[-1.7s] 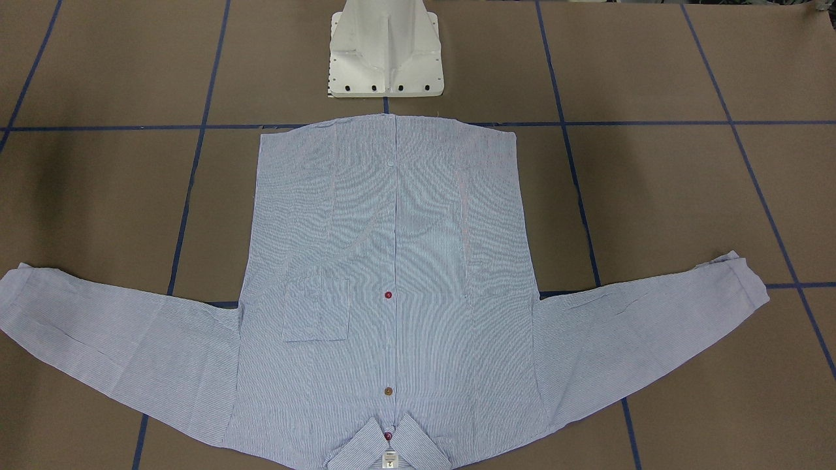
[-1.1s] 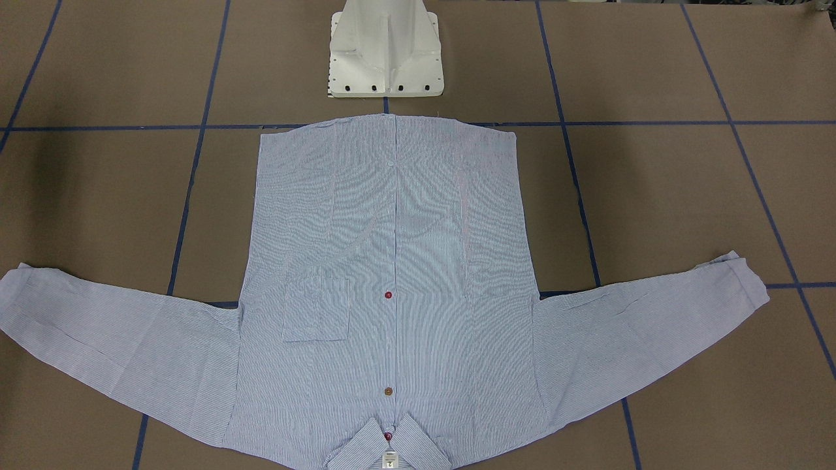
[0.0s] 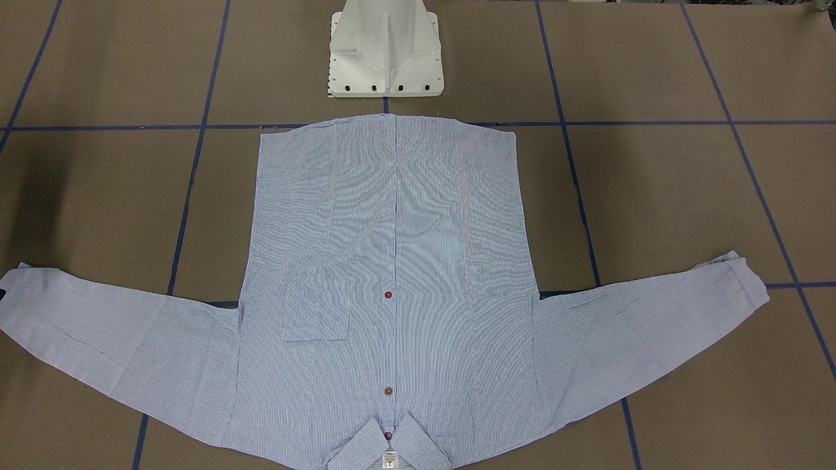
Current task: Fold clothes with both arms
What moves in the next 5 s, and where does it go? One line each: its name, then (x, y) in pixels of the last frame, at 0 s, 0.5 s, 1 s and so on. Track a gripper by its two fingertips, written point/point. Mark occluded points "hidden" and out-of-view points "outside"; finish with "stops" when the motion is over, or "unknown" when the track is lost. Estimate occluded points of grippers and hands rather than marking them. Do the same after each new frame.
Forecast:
blue striped shirt: (385, 308) (385, 308) (385, 308) (384, 307) (383, 307) (387, 307) (393, 308) (399, 308) (412, 305) (423, 303) (423, 303)
robot's right gripper: (0, 297)/outside (29, 292)/outside (39, 287)/(7, 272) (37, 283)/(9, 269) (33, 273)/(10, 262) (24, 269)/(23, 269) (28, 274)/(27, 274) (144, 297)/(144, 297) (312, 292)/(311, 292) (414, 294)/(411, 293) (445, 283)/(411, 278)

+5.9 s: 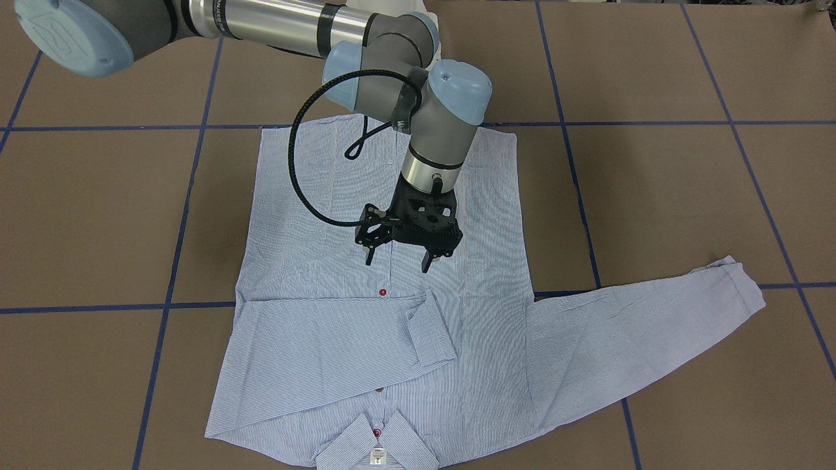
blue striped shirt: (423, 303) (423, 303) (423, 303) (423, 303) (423, 303) (423, 303) (423, 303) (422, 303) (421, 303) (416, 303) (406, 302)
robot's left gripper: outside outside outside outside/(799, 283) (785, 291)/(744, 287) (768, 291)/(735, 288) (767, 294)/(737, 291) (761, 294)/(741, 292) (750, 294)/(746, 294) (712, 291)/(712, 291) (601, 279)/(601, 279)
robot's right gripper: (421, 271)/(370, 264) (356, 271)/(298, 266) (222, 270)/(156, 270) (103, 264)/(35, 265) (56, 240)/outside (50, 239)/outside (49, 238)/outside (47, 237)/outside (40, 237)/outside (22, 235)/outside (10, 231)/outside

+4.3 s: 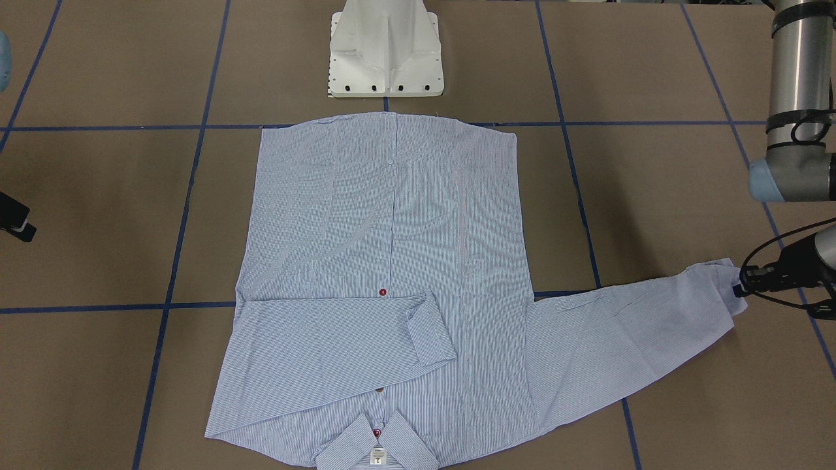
blue striped shirt: (421, 303) (411, 303) (400, 299) (387, 294) stops
robot's left gripper: (736, 294)/(736, 294) (675, 290)/(674, 290) (499, 264)/(499, 264) (355, 259)/(355, 259) (307, 268)/(306, 269) (305, 268)/(287, 274) (329, 244)/(286, 253) (405, 219)/(367, 219) (459, 231)/(422, 228) (465, 233)/(428, 230) (466, 233)/(429, 230)
robot's right gripper: (31, 236)/outside (16, 233)/outside (1, 229)/outside outside outside (21, 223)/outside (122, 229)/(76, 220) (259, 190)/(227, 175) (286, 148)/(261, 133) (278, 141)/(256, 126) (277, 140)/(256, 127)

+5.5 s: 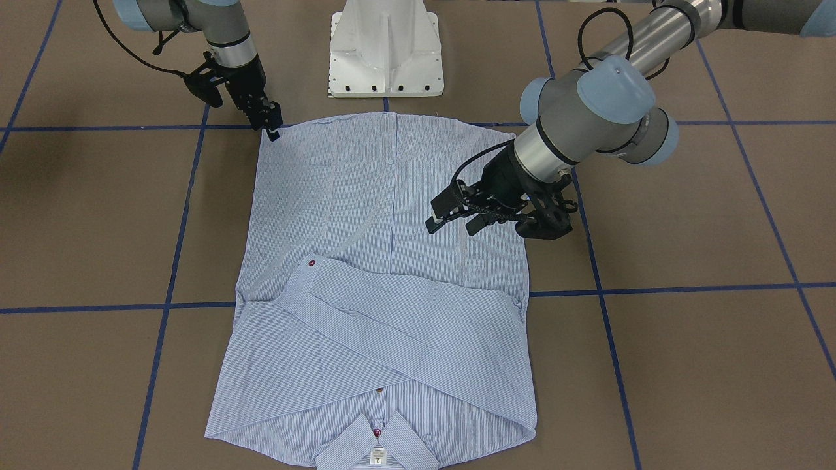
blue striped shirt: (383, 291) (383, 291) (381, 289) (381, 289) (381, 289) (381, 289) (381, 289) (382, 286) (384, 266) (387, 246) (389, 259)
robot's left gripper: (466, 233)/(429, 230) (469, 234)/(432, 232) (489, 190)/(455, 185) (508, 144)/(477, 144) (512, 137)/(487, 140) (521, 138)/(497, 142) (517, 138)/(496, 142) (507, 141)/(505, 142) (503, 119)/(503, 119) (502, 61)/(502, 61) (505, 91)/(505, 91)
robot's right gripper: (276, 140)/(258, 129) (270, 134)/(269, 133) (262, 121)/(262, 121) (261, 120)/(261, 120) (262, 120)/(261, 120) (261, 121)/(261, 120) (261, 120)/(260, 120) (261, 120)/(260, 120) (263, 113)/(263, 112) (244, 83)/(244, 83) (242, 118)/(242, 118)

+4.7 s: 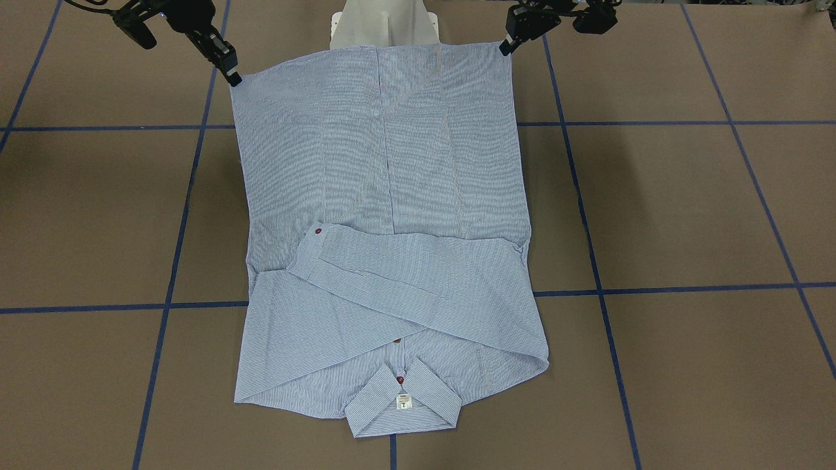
blue striped shirt: (388, 239) (390, 270) (392, 301) (393, 312) (397, 320) (401, 329) stops
robot's left gripper: (502, 56)/(502, 56) (508, 125)/(508, 125) (546, 215)/(545, 215) (554, 279)/(553, 279) (558, 332)/(557, 333) (566, 375)/(565, 376) (586, 385)/(572, 396) (587, 382)/(570, 394) (599, 367)/(582, 377) stops
robot's right gripper: (238, 85)/(238, 85) (245, 141)/(245, 141) (230, 217)/(229, 217) (229, 286)/(229, 285) (243, 338)/(243, 337) (240, 371)/(239, 370) (237, 395)/(221, 380) (246, 349)/(228, 332) (267, 270)/(246, 252) (281, 247)/(260, 231) (282, 242)/(266, 229)

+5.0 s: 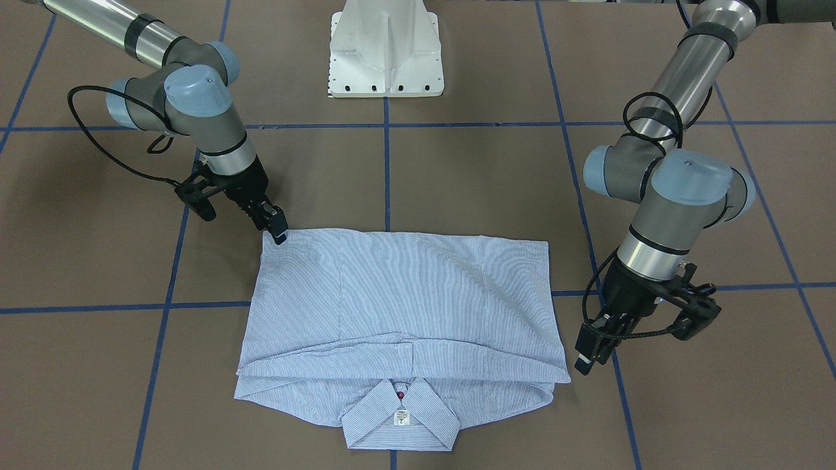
blue striped shirt: (402, 332) (386, 311) (370, 290) (354, 264) (339, 232) (324, 202) stops
robot's left gripper: (597, 363)/(581, 372) (598, 362)/(581, 372) (594, 359)/(577, 368) (571, 334)/(553, 339) (546, 298)/(529, 302) (530, 241)/(514, 245) (494, 197)/(480, 203) (483, 196)/(468, 203) (474, 204)/(461, 210) (473, 198)/(465, 203) (480, 195)/(466, 202)
robot's right gripper: (282, 242)/(264, 229) (280, 232)/(280, 232) (266, 208)/(266, 208) (267, 129)/(266, 129) (274, 72)/(270, 70) (273, 98)/(251, 85) (250, 202)/(224, 184) (240, 219)/(213, 200) (237, 222)/(210, 203) stops

